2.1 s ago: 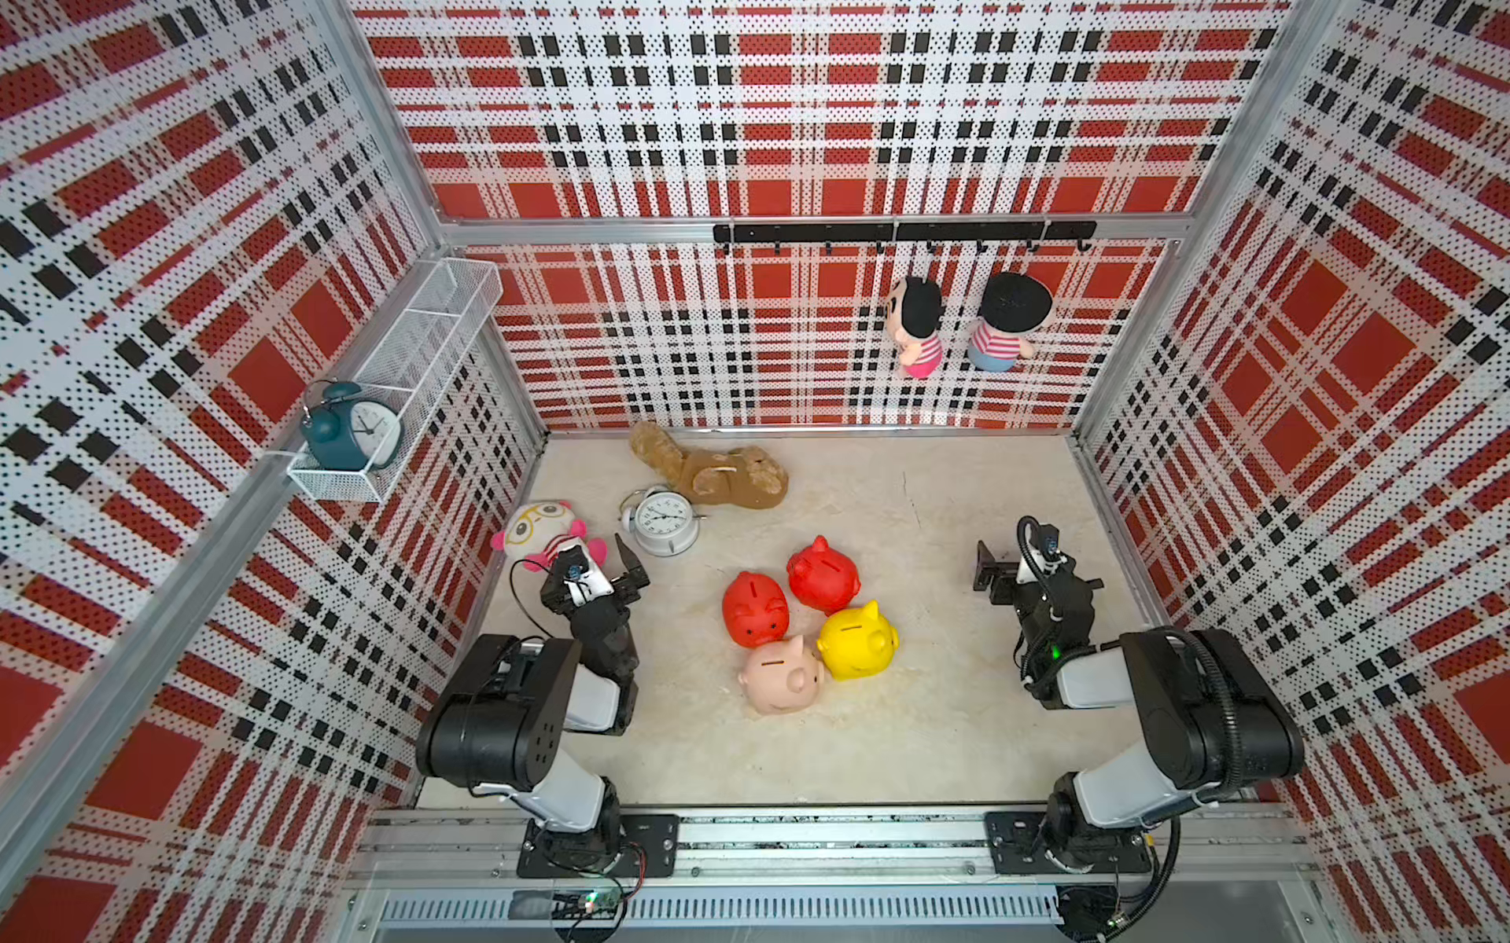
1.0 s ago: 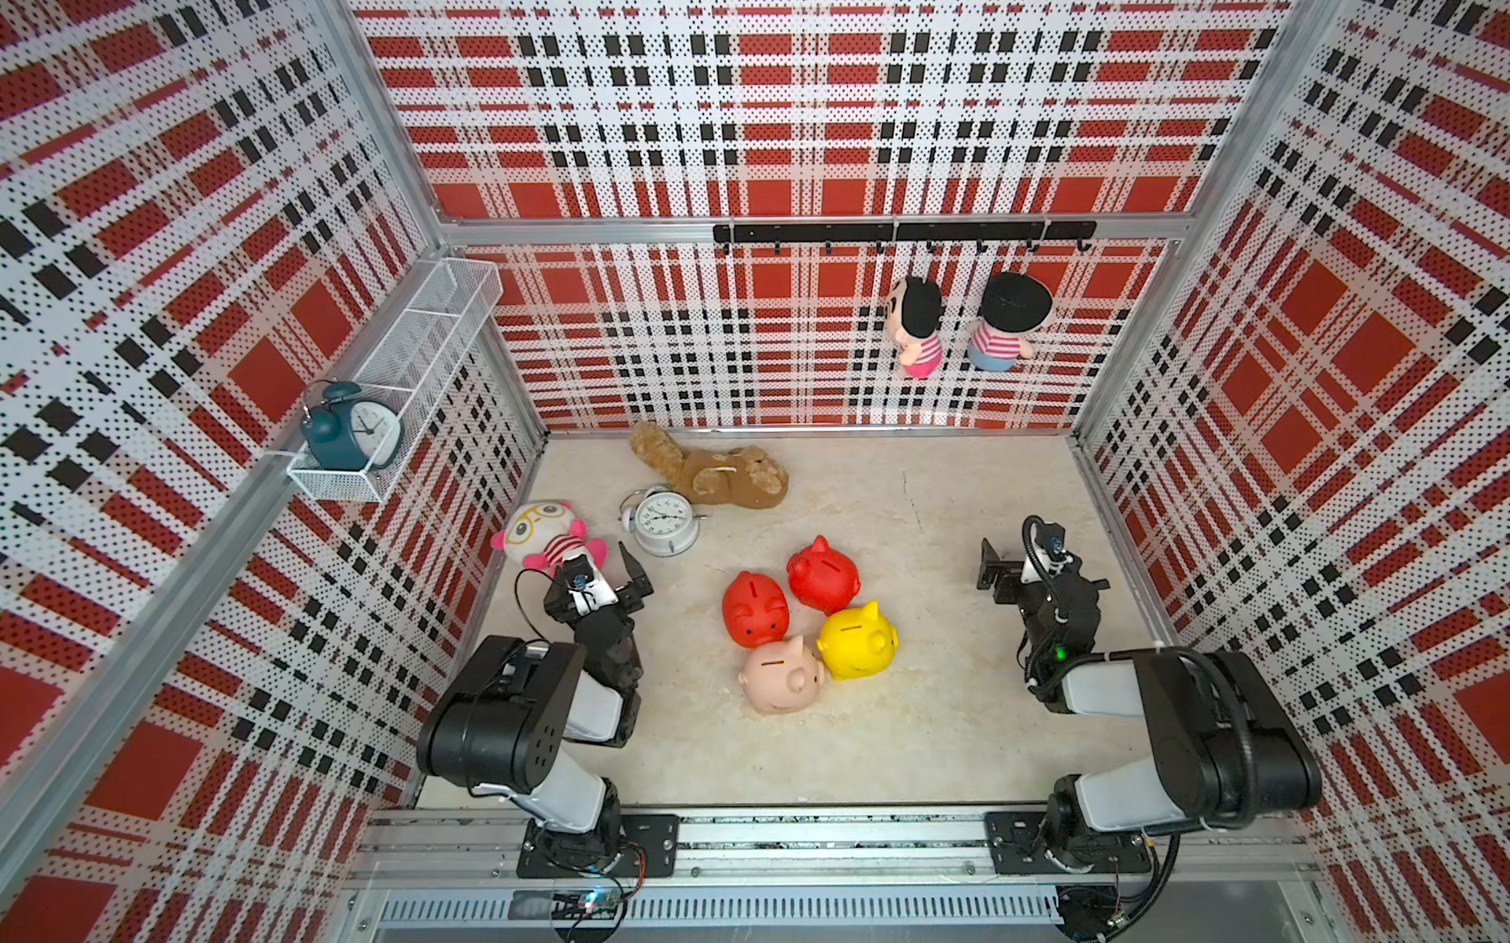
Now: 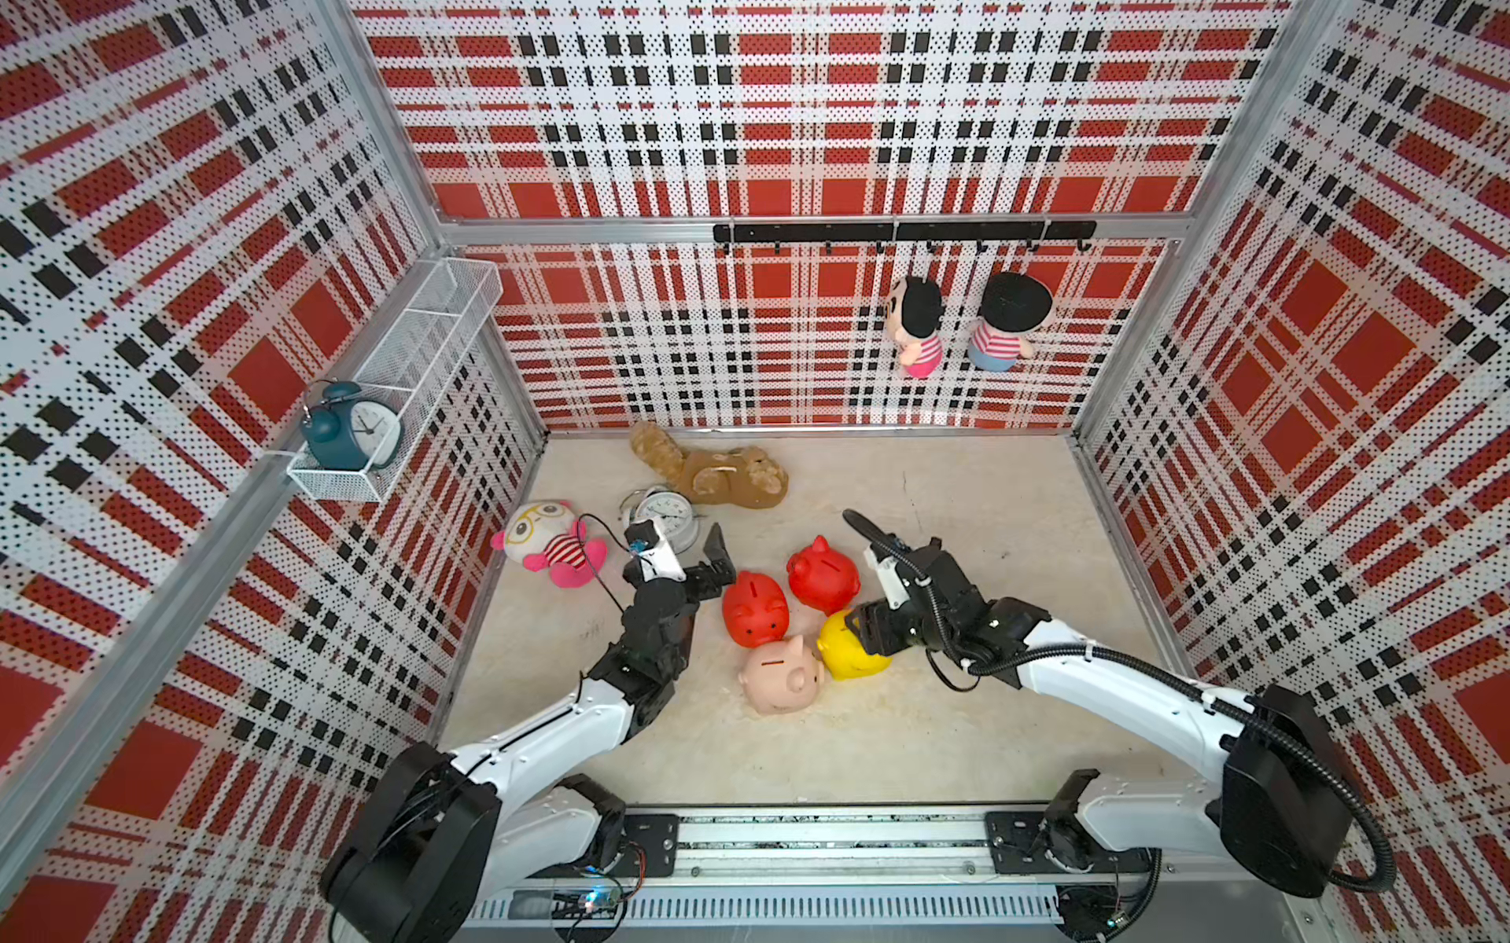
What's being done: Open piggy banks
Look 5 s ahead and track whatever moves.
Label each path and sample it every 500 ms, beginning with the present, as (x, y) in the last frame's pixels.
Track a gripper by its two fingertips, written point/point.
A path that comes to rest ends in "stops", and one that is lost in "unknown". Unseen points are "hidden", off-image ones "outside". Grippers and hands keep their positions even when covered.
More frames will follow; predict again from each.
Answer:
pink piggy bank: (781, 677) (781, 677) (781, 677) (777, 672) (771, 664) (765, 656) (761, 650) (760, 644) (758, 639) stops
red piggy bank: (755, 608) (755, 608) (755, 608) (763, 602) (778, 592) (792, 582) stops
red piggy bank: (821, 575) (820, 556) (819, 536) (818, 527) stops
yellow piggy bank: (854, 644) (859, 609) (864, 575) (867, 560) stops
left gripper: (654, 526)/(717, 523) (692, 561)/(748, 555) (730, 596)/(778, 586) (747, 609)/(787, 595) (748, 606)/(782, 587) (750, 602)/(776, 580) (746, 607)/(767, 583) (739, 618)/(756, 593) (732, 628)/(745, 602) (718, 627)/(729, 602) (705, 624)/(714, 601)
right gripper: (847, 622)/(880, 601) (845, 616)/(867, 589) (843, 609)/(854, 578) (835, 614)/(842, 586) (822, 629)/(831, 607) (810, 643)/(819, 628) (798, 646)/(807, 635) (788, 643)/(796, 633) (778, 640)/(785, 630) stops

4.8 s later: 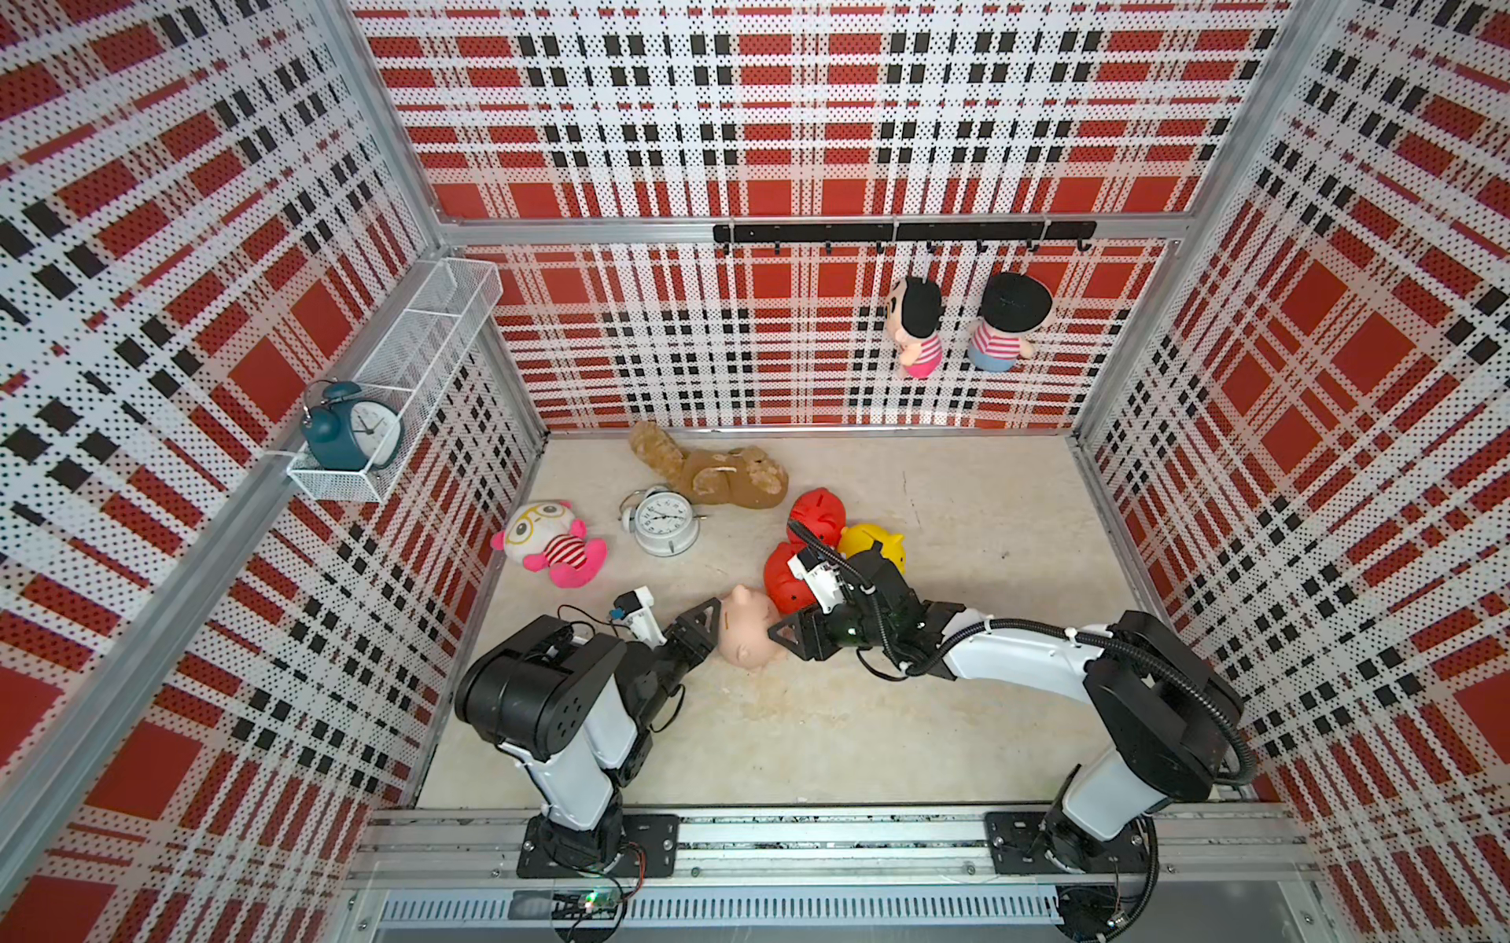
pink piggy bank: (746, 627) (760, 639) (769, 647) (765, 647) (755, 644) (739, 645) (738, 652) (734, 653) (741, 655) (741, 667) (739, 671)
left gripper: (708, 622)/(717, 599) (700, 627)/(708, 603) (719, 626)/(727, 601) (743, 622)/(752, 596) (720, 628)/(727, 602) (704, 629)/(709, 604) (720, 626)/(728, 596) (739, 629)/(746, 596) (753, 634)/(755, 596) (767, 655)/(769, 618) (768, 665)/(774, 623)

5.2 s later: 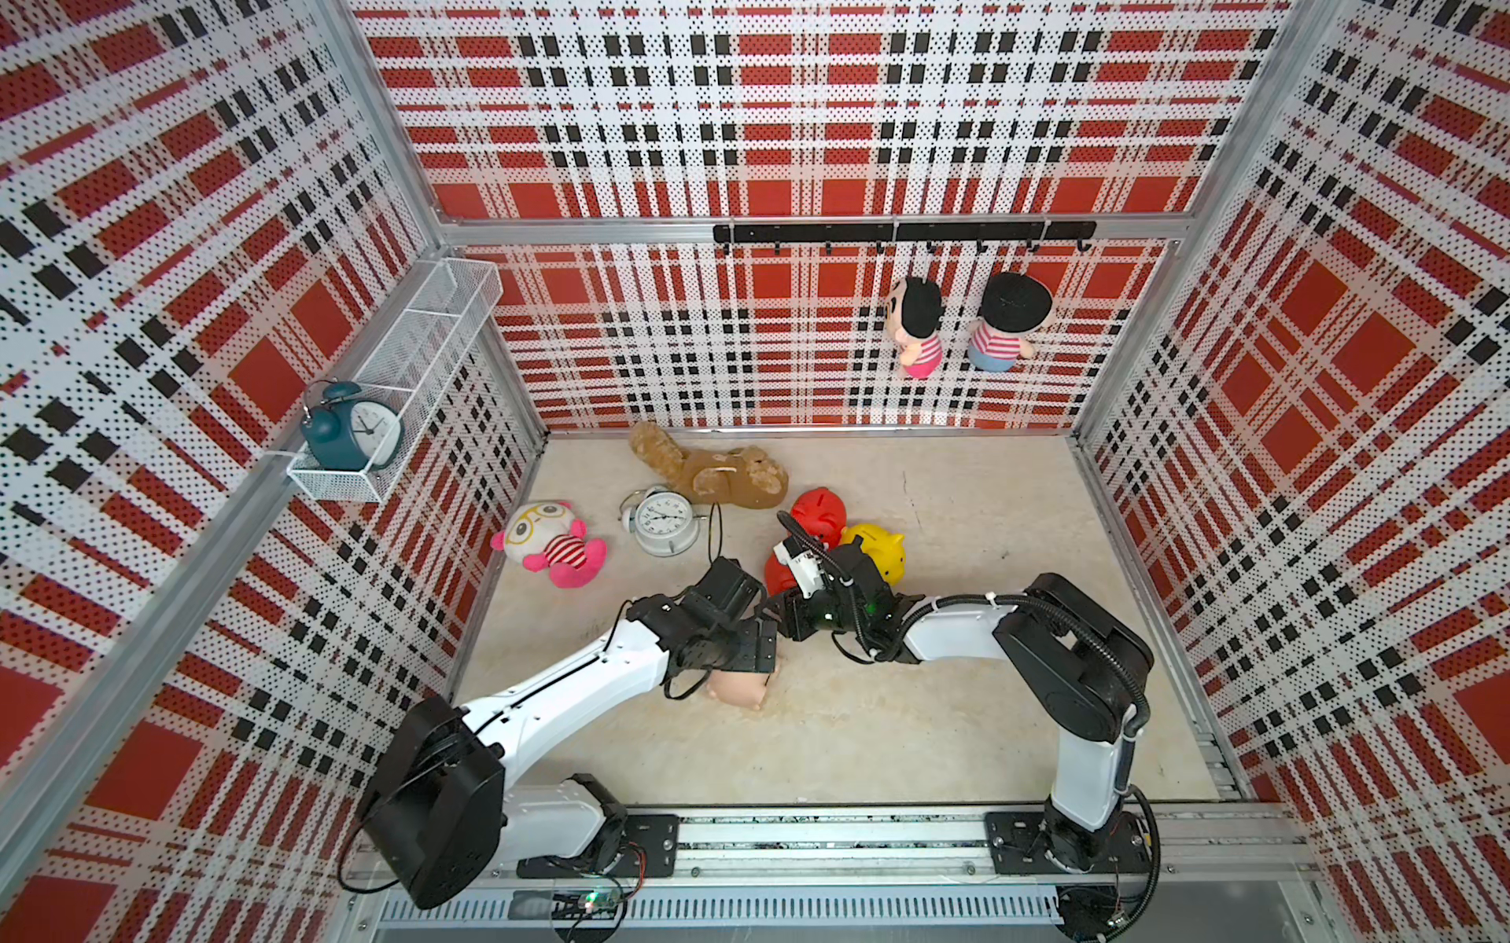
pink piggy bank: (739, 672) (739, 667) (740, 662) (742, 656) (743, 651) (748, 644) (753, 638) (757, 632) (753, 627) stops
small black round plug: hidden (764, 677) (767, 670) (769, 664) (771, 658) (776, 652) (781, 647) (786, 641) (781, 637) (779, 634) hidden
left gripper: (769, 670)/(776, 625) (771, 667)/(783, 622) (770, 666)/(780, 622) (768, 664)/(777, 621) (767, 662)/(774, 620) (771, 656)/(779, 615) (775, 650)/(785, 609) (779, 644)/(790, 604) (774, 639)/(786, 596) stops
right gripper: (762, 613)/(769, 604) (762, 613)/(769, 604) (773, 616)/(779, 607) (784, 619)/(790, 611) (795, 622)/(800, 615) (792, 629)/(797, 620) (789, 635)/(794, 625) (786, 641)/(790, 629) stops

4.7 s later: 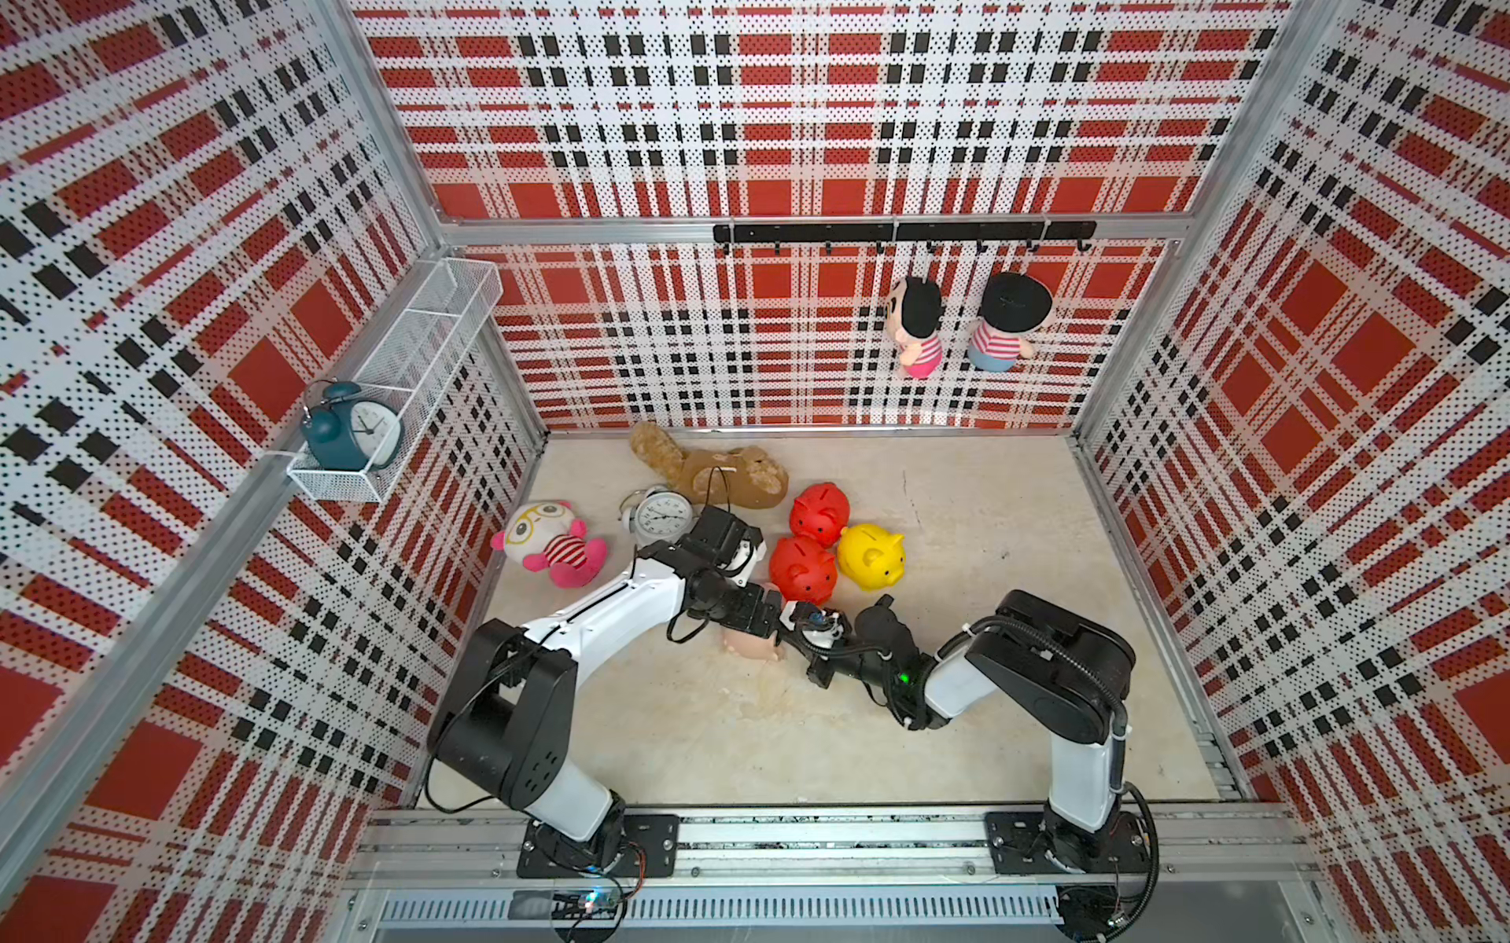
right gripper: (779, 634)/(783, 625) (776, 632)/(779, 622) (779, 629)/(781, 622) (771, 627)/(774, 632) (769, 620)/(769, 629) (800, 594)/(805, 606) (800, 592)/(816, 578) (795, 606)/(806, 594) (790, 620)/(795, 611) stops

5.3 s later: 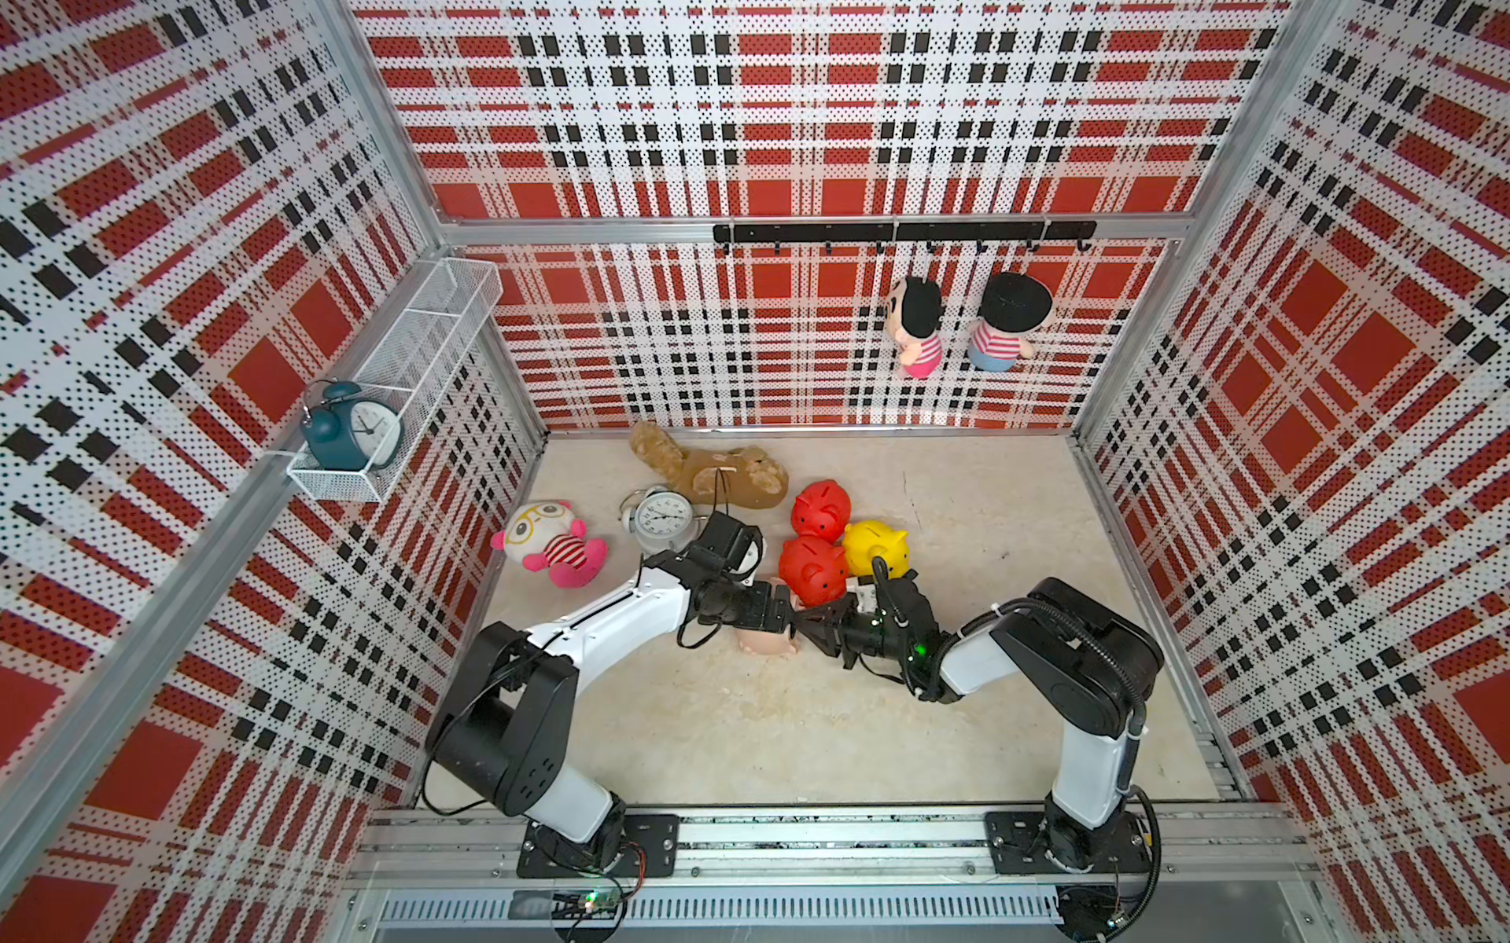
pink piggy bank: (764, 622) (764, 622) (762, 620) (760, 618) (755, 611) (751, 605) (750, 600) (752, 599) (732, 591) (713, 578) (716, 569)
small black round plug: (793, 629) (793, 629) (791, 628) (788, 625) (785, 618) (782, 610) (781, 605) (790, 605) (818, 600) (866, 595) (932, 589)
left gripper: (783, 632)/(790, 589) (783, 634)/(790, 592) (782, 632)/(789, 590) (781, 629)/(788, 587) (776, 624)/(781, 582) (772, 619)/(775, 577) (770, 616)/(774, 574) (771, 615)/(775, 573) (755, 604)/(756, 562) (732, 580)/(728, 537) (733, 545)/(725, 504)
right gripper: (793, 625)/(795, 613) (793, 629)/(795, 618) (791, 629)/(793, 617) (788, 626)/(790, 615) (785, 620)/(787, 610) (782, 614)/(784, 603) (781, 610)/(783, 600) (790, 610)/(793, 599) (817, 605)/(819, 593) (864, 600)/(866, 588) (928, 592)/(933, 582)

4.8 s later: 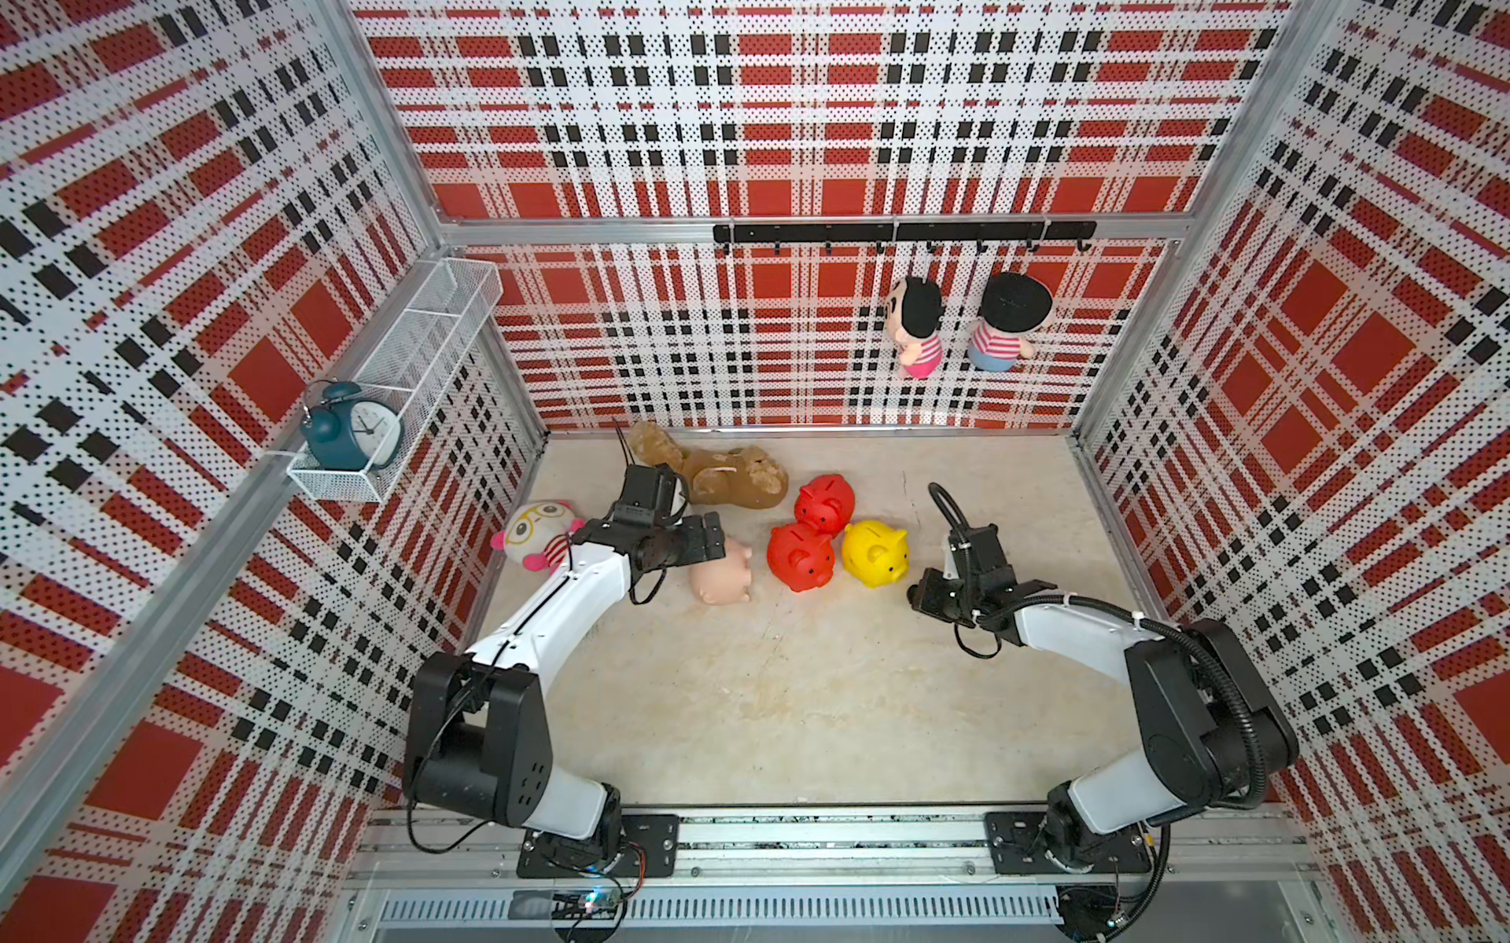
red piggy bank: (800, 556) (800, 556) (800, 556) (800, 556) (809, 561) (836, 590) (825, 611) (808, 630) stops
small black round plug: (913, 596) (953, 580) (956, 575) (956, 575) (956, 575) hidden hidden (956, 575) stops
left gripper: (724, 556)/(717, 514) (743, 533)/(734, 493) (779, 533)/(771, 493) (819, 519)/(812, 479) (838, 545)/(835, 507) (869, 584)/(879, 544) (856, 595)/(861, 556) (837, 602)/(834, 564) (854, 587)/(852, 549) (826, 620)/(828, 583) (798, 629)/(805, 589)
right gripper: (911, 601)/(913, 589) (948, 582)/(956, 573) (951, 578)/(958, 568) (946, 528)/(951, 500) (944, 549)/(937, 519) (910, 580)/(895, 548) (878, 604)/(868, 578) (846, 627)/(843, 609) (849, 646)/(854, 637) stops

